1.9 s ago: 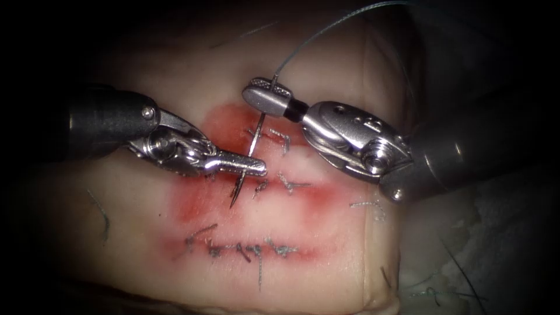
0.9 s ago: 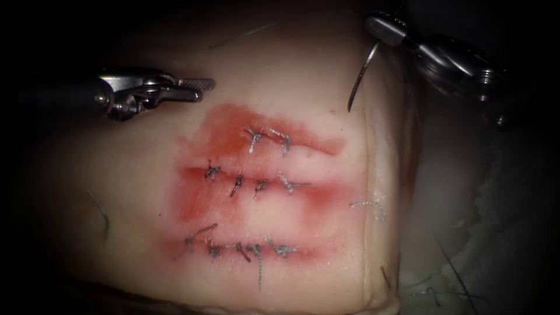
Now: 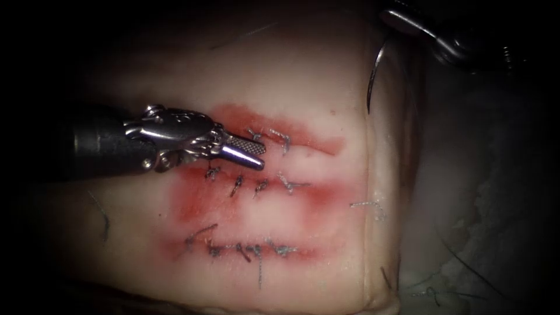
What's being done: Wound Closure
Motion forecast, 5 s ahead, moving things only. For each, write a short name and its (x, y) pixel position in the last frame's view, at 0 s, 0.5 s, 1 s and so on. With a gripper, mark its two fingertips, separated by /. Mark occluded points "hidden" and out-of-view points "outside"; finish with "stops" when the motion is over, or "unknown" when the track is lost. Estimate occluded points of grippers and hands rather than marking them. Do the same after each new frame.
curved suture needle: (375, 67) (345, 90) (329, 96) (328, 100) (326, 104) (326, 106) (326, 108) (321, 116) (318, 122) stops
grey suture thread: (416, 13) (429, 31) (411, 33) (413, 44) (416, 54) (420, 63) (424, 73) (427, 79) (428, 83) stops
left gripper: (264, 149)/(263, 165) (304, 155)/(304, 163) (304, 159)/(304, 166) (311, 163)/(311, 170) (318, 166)/(318, 173) (316, 164)/(316, 171) (315, 161)/(315, 168) stops
right gripper: (386, 5)/(382, 16) (349, 36)/(343, 49) (326, 48)/(319, 60) (323, 54)/(318, 66) (320, 60)/(316, 72) (320, 63)/(316, 76) (319, 67)/(316, 80) (314, 81)/(310, 92) (310, 89)/(306, 101) (310, 92)/(306, 104) (312, 93)/(308, 106)

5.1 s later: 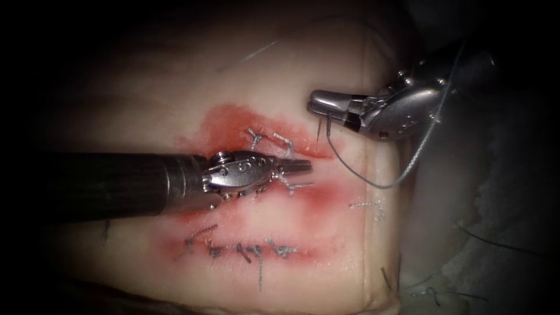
curved suture needle: (319, 126) (317, 130) (316, 136) (316, 138) (313, 140) stops
grey suture thread: (429, 86) (425, 89) (420, 96) (418, 100) (416, 101) (418, 95) (420, 89) (421, 88) (422, 85) (417, 75) (405, 59)
left gripper: (312, 163)/(312, 169) (312, 163)/(312, 170) (312, 164)/(312, 171) (312, 164)/(312, 171) (311, 164)/(311, 171) (310, 167)/(310, 173) (310, 168)/(310, 175) (309, 167)/(309, 174) (308, 167)/(307, 174) (306, 168)/(305, 176) (302, 168)/(300, 180)
right gripper: (312, 94)/(308, 107) (307, 99)/(304, 112) (303, 110)/(300, 122) (300, 117)/(298, 127) (297, 120)/(294, 131) (299, 114)/(296, 125) (301, 108)/(297, 120) (302, 107)/(298, 119) (304, 105)/(300, 118) (306, 102)/(302, 114) (311, 95)/(307, 107)

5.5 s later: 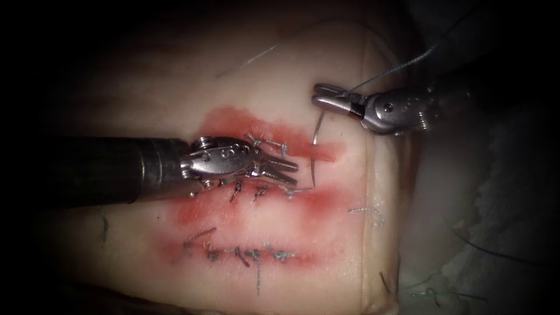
curved suture needle: (314, 144) (313, 140) (312, 137) (314, 142) (299, 196) (297, 145) (294, 94) (313, 112) (322, 129) (326, 144) (330, 148)
grey suture thread: (391, 42) (388, 40) (386, 38) (388, 40) (372, 57) (366, 54) (361, 50) (369, 56) (372, 61) stops
left gripper: (297, 167)/(296, 184) (310, 168)/(308, 182) (322, 170)/(319, 180) (323, 174)/(321, 185) (313, 152)/(312, 157) (306, 142)/(305, 152) (299, 132)/(297, 147) (311, 178)/(308, 193) (320, 199)/(317, 213) (327, 209)/(323, 224) (328, 171)/(308, 233)
right gripper: (316, 88)/(313, 100) (314, 87)/(311, 98) (312, 85)/(309, 95) (344, 79)/(324, 114) (386, 117)/(382, 121) (377, 107)/(373, 113) (368, 96)/(363, 105) (360, 114)/(358, 129) (337, 122)/(335, 138) (333, 106)/(330, 118) (335, 101)/(331, 109)

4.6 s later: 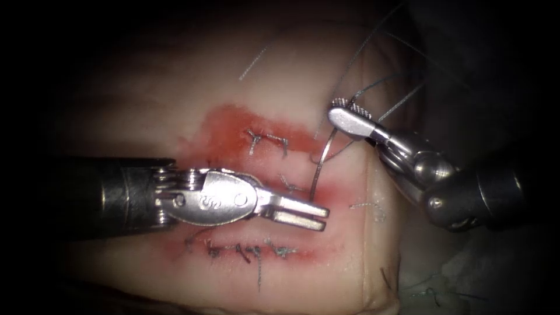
curved suture needle: (327, 147) (331, 148) (342, 123) (350, 105) (339, 108) (331, 113) (330, 115) (329, 116) stops
grey suture thread: (372, 65) (372, 63) (370, 60) (368, 56) (363, 56) (361, 57) (359, 59) (358, 62) (359, 64) stops
left gripper: (328, 212)/(324, 227) (328, 161)/(304, 234) (282, 156)/(272, 187) (287, 162)/(285, 169) (311, 175)/(309, 182) (304, 166)/(303, 173) (306, 162)/(306, 169) (314, 165)/(313, 172) (318, 155)/(318, 162) (318, 153)/(317, 159) (318, 152)/(316, 157)
right gripper: (333, 101)/(330, 114) (335, 101)/(332, 108) (353, 68)/(346, 78) (363, 45)/(354, 56) (345, 51)/(338, 63) (331, 61)/(325, 74) (326, 68)/(321, 80) (320, 71)/(316, 83) (319, 73)/(316, 85) stops

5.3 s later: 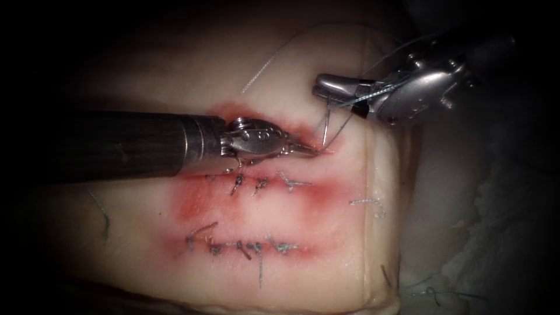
curved suture needle: (327, 120) (331, 117) (327, 118) (328, 120) (318, 124) (317, 131) stops
grey suture thread: (362, 67) (362, 66) (361, 61) (362, 63) (360, 63) (360, 64) (356, 60) (353, 57) stops
left gripper: (318, 151)/(316, 156) (318, 150)/(314, 155) (317, 148)/(312, 153) (312, 141)/(308, 146) (309, 149)/(305, 153) (309, 151)/(304, 156) (304, 152)/(299, 156) stops
right gripper: (318, 78)/(314, 90) (320, 75)/(317, 88) (319, 77)/(316, 91) (321, 80)/(317, 93) (321, 87)/(318, 100) (322, 97)/(319, 109) (328, 98)/(323, 111) (331, 99)/(325, 112) (330, 99)/(325, 111) (330, 96)/(325, 109) (330, 94)/(325, 107)

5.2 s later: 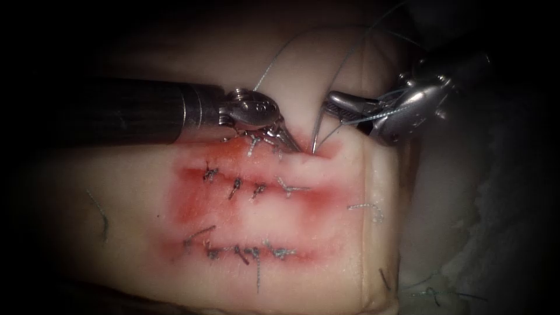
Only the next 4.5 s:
grey suture thread: (351, 57) (345, 58) (340, 59) (335, 61) (329, 63) (329, 64) (329, 65) (332, 62) (344, 65) (357, 68)
right gripper: (330, 94)/(325, 106) (330, 91)/(324, 103) (329, 92)/(323, 103) (327, 97)/(321, 108) (325, 102)/(320, 114) (323, 104)/(318, 116) (322, 105)/(317, 117) (324, 98)/(318, 110) (325, 96)/(319, 108) (327, 91)/(320, 103)

